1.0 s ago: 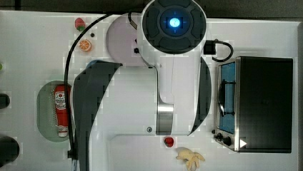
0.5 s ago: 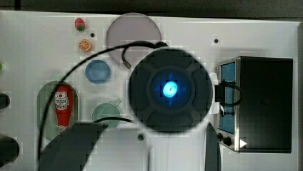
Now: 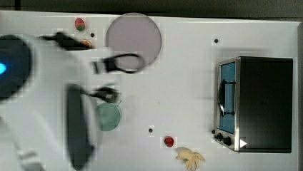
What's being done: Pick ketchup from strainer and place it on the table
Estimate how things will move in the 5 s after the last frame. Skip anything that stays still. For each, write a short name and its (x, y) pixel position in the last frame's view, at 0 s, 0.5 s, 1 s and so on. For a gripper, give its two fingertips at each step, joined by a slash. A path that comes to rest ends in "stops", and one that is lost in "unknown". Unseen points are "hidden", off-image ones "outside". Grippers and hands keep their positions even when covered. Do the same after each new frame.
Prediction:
red ketchup bottle: hidden (63, 109) (63, 109) (63, 109) (63, 109) (63, 107) (51, 103) (40, 93) (86, 71) (155, 57) (174, 70)
gripper: (108, 92)/(78, 78) (53, 116)/(25, 114) (47, 111)/(22, 113) (65, 110)/(43, 111) (72, 113)/(52, 113) (68, 110)/(54, 110) (56, 108)/(40, 106) (47, 100)/(28, 96) (93, 79)/(77, 74) (167, 69)/(152, 61) (182, 83)/(168, 76)

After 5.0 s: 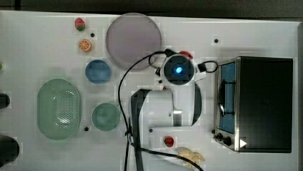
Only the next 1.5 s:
red ketchup bottle: (175, 71) (169, 74) (164, 76) (160, 78)
gripper: (180, 85)/(166, 79) (168, 101)/(155, 95) (167, 103)/(148, 96) (174, 82)/(153, 70)

